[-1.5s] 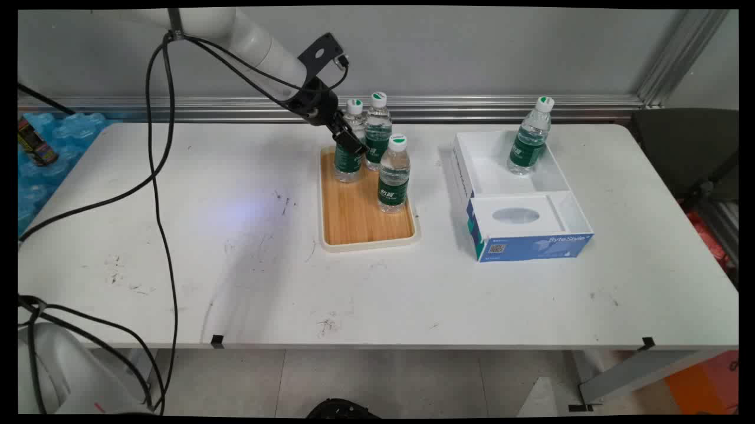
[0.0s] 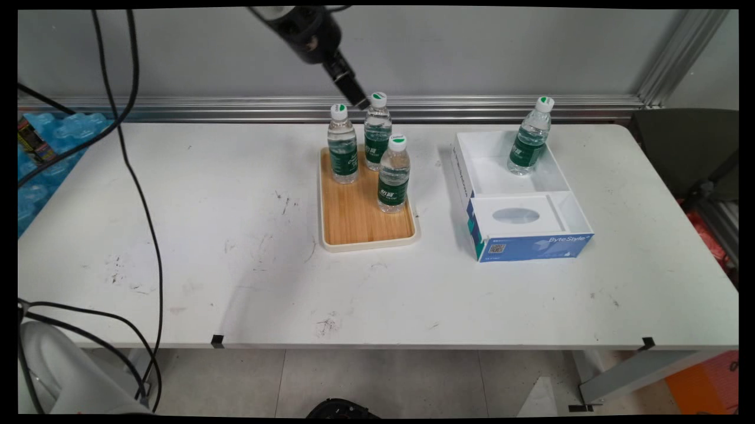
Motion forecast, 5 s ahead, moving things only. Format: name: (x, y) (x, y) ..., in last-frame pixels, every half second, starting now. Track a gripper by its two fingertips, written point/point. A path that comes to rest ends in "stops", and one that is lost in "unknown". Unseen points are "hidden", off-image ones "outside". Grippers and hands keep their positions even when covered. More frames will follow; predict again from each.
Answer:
water bottle with green label: (530, 139) (530, 139) (530, 139) (530, 139) (530, 139) (530, 139) (532, 135) (537, 116) (532, 88) (490, 80) (424, 105)
black robot gripper: (363, 106)/(359, 90) (429, 88)/(421, 71) (494, 90)/(483, 71) (519, 111)/(507, 92) (537, 131)/(525, 113) (543, 141)/(532, 124) (546, 139)/(536, 123) (554, 117)/(543, 102) (552, 88)/(540, 74) (508, 83)/(498, 68) (437, 112)/(429, 96)

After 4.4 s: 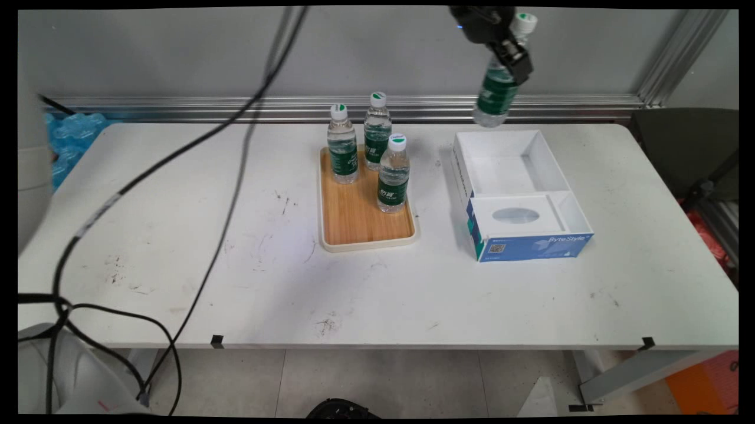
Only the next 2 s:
water bottle with green label: (503, 75) (438, 100) (365, 127) (338, 151) (347, 172)
black robot gripper: (523, 77)/(512, 62) (452, 106)/(443, 90) (374, 136)/(368, 118) (348, 161)/(343, 142) (354, 179)/(349, 161)

